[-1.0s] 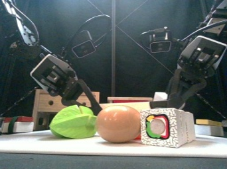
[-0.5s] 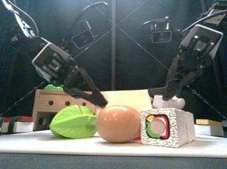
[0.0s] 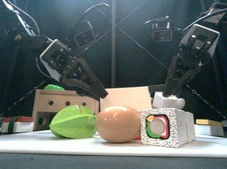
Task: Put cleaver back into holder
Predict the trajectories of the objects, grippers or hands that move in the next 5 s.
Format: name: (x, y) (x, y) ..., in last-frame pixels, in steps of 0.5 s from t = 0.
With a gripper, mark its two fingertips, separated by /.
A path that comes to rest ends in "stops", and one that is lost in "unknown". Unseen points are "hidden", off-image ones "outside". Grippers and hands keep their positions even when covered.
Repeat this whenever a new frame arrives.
toy cleaver with black handle: (131, 97) (132, 92) (139, 82) (147, 72) (156, 64) (172, 62) (174, 71) (175, 76) (175, 77) (175, 79) (174, 80)
left gripper: (107, 93)/(104, 98) (105, 81)/(103, 90) (102, 77)/(99, 83) (98, 72)/(96, 77) (94, 68)/(92, 72) (86, 67)/(84, 70) (84, 71)/(81, 74) (83, 72)/(80, 75) (82, 73)/(80, 76) stops
right gripper: (166, 96)/(167, 91) (166, 92)/(168, 88) (168, 77)/(172, 76) (171, 62)/(175, 63) (176, 49)/(180, 53) (187, 44)/(192, 48) (185, 51)/(190, 55) (185, 54)/(190, 58) (184, 56)/(190, 59) (184, 57)/(190, 60) (183, 59)/(188, 62)

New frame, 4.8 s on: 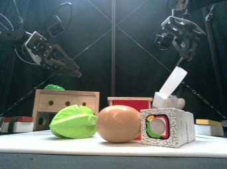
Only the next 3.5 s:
toy cleaver with black handle: (175, 79) (173, 81) (171, 82) (169, 83) (168, 83) (166, 84) (165, 86) (163, 89)
right gripper: (184, 58)/(189, 61) (181, 60)/(187, 63) (178, 62)/(184, 64) (175, 62)/(181, 65) (173, 63)/(179, 65) (169, 64)/(174, 67) (167, 67)/(172, 69) (166, 70)/(171, 72)

